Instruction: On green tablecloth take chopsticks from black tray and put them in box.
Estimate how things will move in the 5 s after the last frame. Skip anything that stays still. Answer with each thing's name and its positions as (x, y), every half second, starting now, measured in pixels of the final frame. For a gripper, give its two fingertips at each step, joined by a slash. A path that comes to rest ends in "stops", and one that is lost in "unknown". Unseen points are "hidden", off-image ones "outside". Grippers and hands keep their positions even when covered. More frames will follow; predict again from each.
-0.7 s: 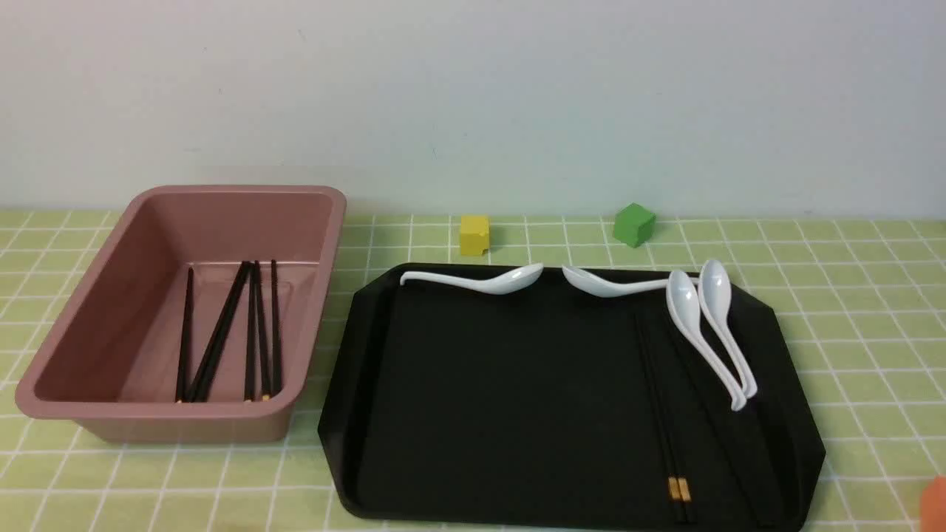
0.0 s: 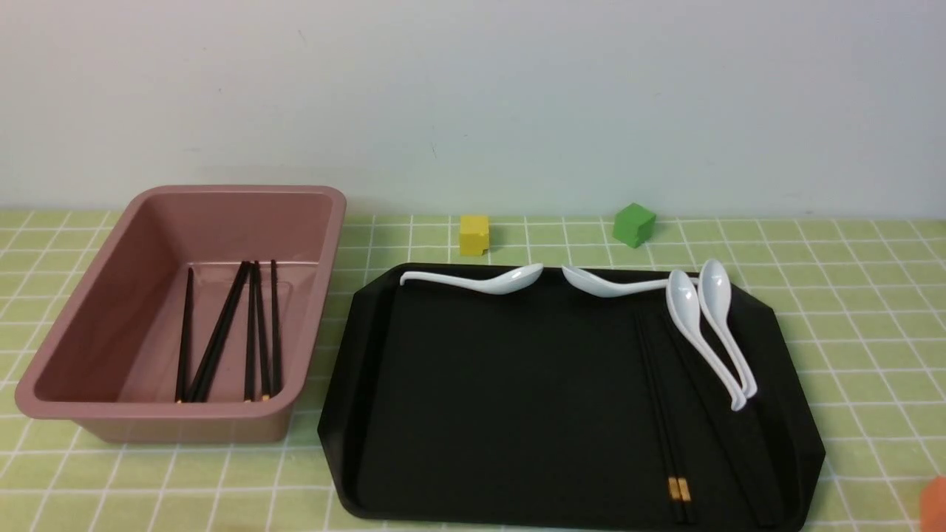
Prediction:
black chopstick with gold band: (658, 417) (658, 417) (658, 417) (658, 417) (658, 417) (658, 417) (658, 417) (658, 417) (650, 420) (488, 382) (289, 333)
black chopstick with gold band: (667, 417) (667, 417) (667, 417) (667, 417) (667, 417) (667, 417) (667, 417) (667, 417) (657, 421) (495, 381) (296, 328)
robot's right gripper: outside outside outside outside outside outside (709, 484)/(713, 484) (657, 452)/(694, 447) (662, 463)/(680, 460) (514, 322)/(528, 322) (212, 238)/(230, 236)

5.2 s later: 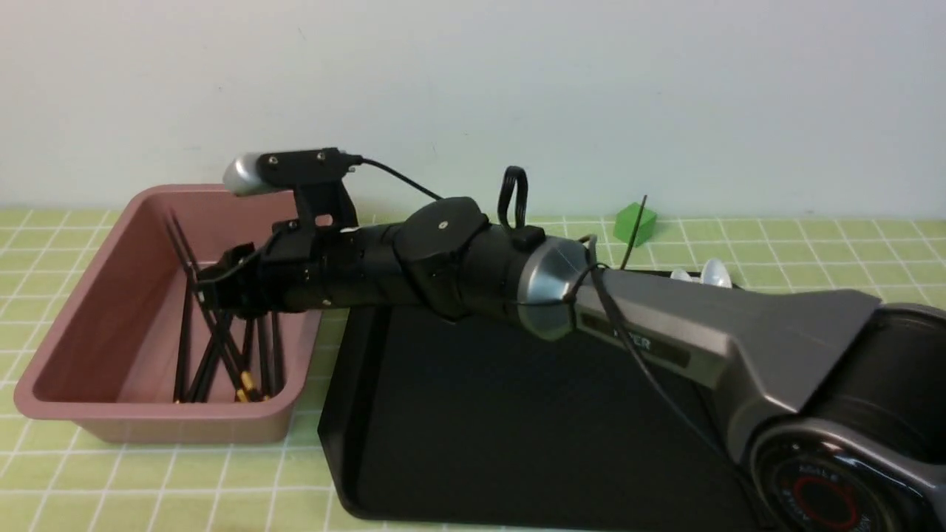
black chopstick with gold band: (210, 313) (219, 329) (228, 344) stops
black chopstick with gold band: (216, 307) (228, 320) (240, 333) stops
robot's right gripper: (203, 285)/(236, 277) (356, 219)/(356, 219) outside outside outside outside outside outside outside stops

